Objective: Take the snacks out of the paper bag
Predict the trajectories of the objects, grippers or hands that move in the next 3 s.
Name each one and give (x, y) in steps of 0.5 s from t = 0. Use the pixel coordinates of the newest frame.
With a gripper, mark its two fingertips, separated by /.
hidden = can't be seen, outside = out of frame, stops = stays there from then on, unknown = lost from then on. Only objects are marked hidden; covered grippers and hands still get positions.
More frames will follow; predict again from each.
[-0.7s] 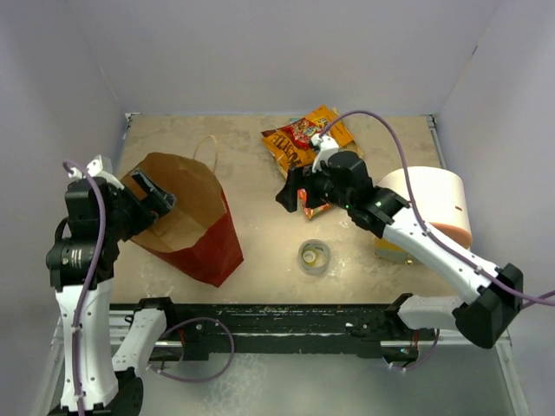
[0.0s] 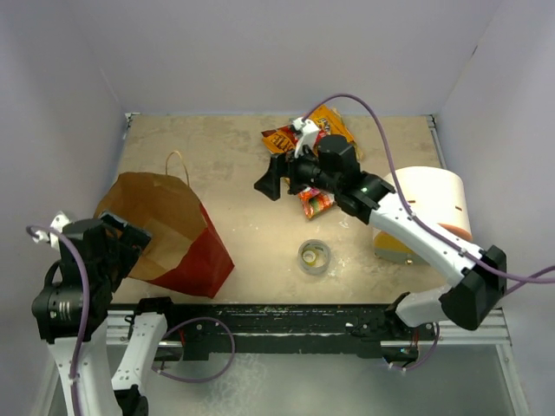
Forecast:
red and brown paper bag: (165, 233) (162, 237) (166, 232) (192, 205) (212, 182) stops
robot's left gripper: (126, 262)/(146, 232) (117, 274)/(134, 242) (113, 276)/(130, 243) (111, 263)/(133, 232) (129, 218)/(156, 198) (142, 157)/(178, 165) (159, 159)/(194, 175)
robot's right gripper: (254, 186)/(278, 174) (192, 183)/(213, 167) (173, 170)/(173, 170) (214, 127)/(214, 127) (219, 140)/(223, 139) (252, 128)/(287, 116) (409, 159)/(450, 154)

